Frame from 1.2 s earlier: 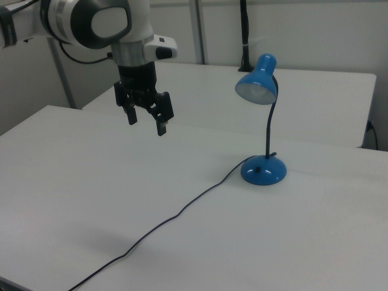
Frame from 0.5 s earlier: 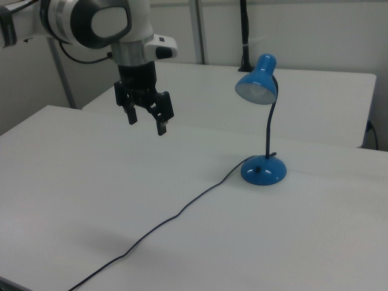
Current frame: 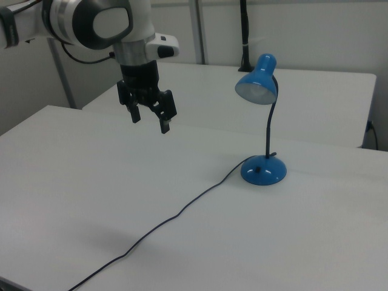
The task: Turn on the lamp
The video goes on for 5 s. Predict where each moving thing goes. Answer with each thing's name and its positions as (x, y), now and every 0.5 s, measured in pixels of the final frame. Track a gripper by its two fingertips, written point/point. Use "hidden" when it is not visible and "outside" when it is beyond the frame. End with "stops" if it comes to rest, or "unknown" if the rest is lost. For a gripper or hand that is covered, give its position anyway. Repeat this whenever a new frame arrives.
gripper: (165, 131)/(139, 122) (189, 133)/(170, 129) (227, 141)/(227, 141) (250, 158)/(249, 158) (257, 159)/(257, 159) (261, 163)/(261, 163) (259, 165)/(259, 165) (259, 166)/(259, 166) (263, 164)/(262, 164) (254, 150)/(254, 150) (193, 135)/(193, 135)

